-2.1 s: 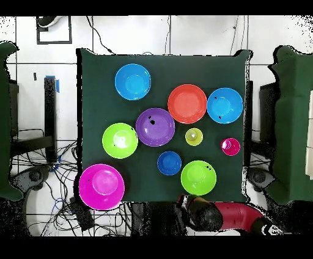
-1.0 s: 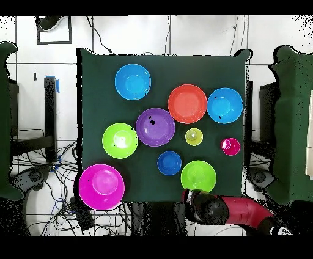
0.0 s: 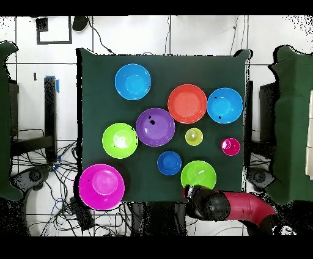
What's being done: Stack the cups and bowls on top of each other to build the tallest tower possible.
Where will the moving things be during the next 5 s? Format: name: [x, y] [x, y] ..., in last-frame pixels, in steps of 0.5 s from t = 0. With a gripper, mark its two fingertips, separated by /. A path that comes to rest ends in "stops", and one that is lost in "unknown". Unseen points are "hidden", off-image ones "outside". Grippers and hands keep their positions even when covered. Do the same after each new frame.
lime green bowl: [199, 178] [199, 178] [198, 178] [196, 179] [195, 181] [195, 182] [199, 187] [203, 194] [206, 193] [208, 193] [212, 189]
gripper: [187, 188]/[196, 191] [181, 187]/[190, 190] [179, 188]/[187, 190] [179, 190]/[188, 192] [179, 191]/[188, 192] [181, 191]/[189, 193] [181, 191]/[189, 193] [186, 188]/[186, 188] [189, 188]/[189, 188] [190, 187]/[190, 187] [194, 184]/[194, 184]

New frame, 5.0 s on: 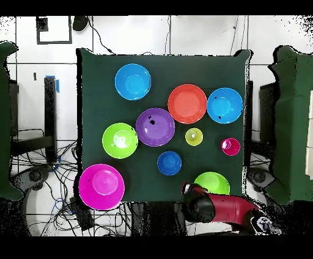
lime green bowl: [212, 189] [211, 185] [211, 184] [210, 182] [212, 184] [210, 182] [207, 180] stops
gripper: [194, 185]/[194, 185] [195, 180]/[195, 180] [195, 177]/[195, 177] [195, 173]/[195, 173] [202, 177]/[202, 177] [202, 178]/[205, 179] [199, 178]/[207, 183] [198, 178]/[206, 183] [196, 176]/[204, 181] [194, 174]/[202, 180] [192, 172]/[200, 177]

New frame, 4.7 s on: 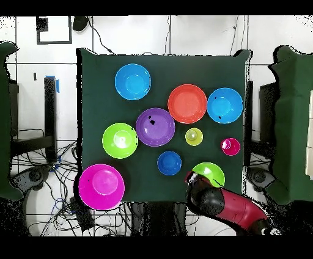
gripper: [194, 174]/[201, 179] [192, 170]/[199, 175] [191, 168]/[199, 173] [191, 166]/[199, 171] [191, 162]/[199, 167] [191, 160]/[198, 165] [190, 163]/[197, 168] [190, 165]/[197, 170] [190, 166]/[198, 171] [191, 167]/[199, 172] [192, 168]/[199, 174]

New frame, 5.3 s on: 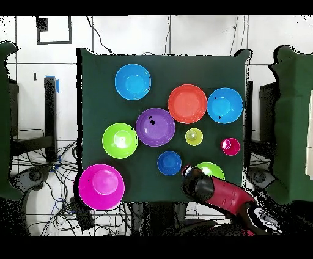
lime green bowl: [207, 180] [207, 180] [207, 180] [209, 181] [211, 183] [214, 185] [216, 189] [215, 192] [211, 192] [206, 190] [206, 186]
gripper: [191, 169]/[199, 174] [188, 172]/[195, 177] [187, 173]/[194, 178] [191, 174]/[193, 175] [196, 173]/[196, 173] [197, 174]/[197, 174] [202, 179]/[202, 179] [201, 183]/[201, 183] [197, 184]/[197, 184] [190, 183]/[190, 183] [190, 180]/[190, 180]

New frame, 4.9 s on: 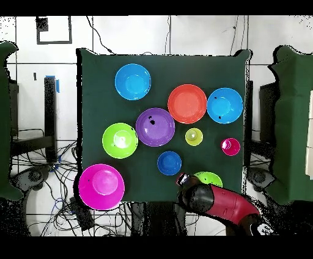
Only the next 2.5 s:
gripper: [190, 180]/[190, 180] [192, 177]/[192, 177] [194, 175]/[194, 175] [192, 176]/[192, 176] [191, 181]/[191, 181] [192, 183]/[192, 183]

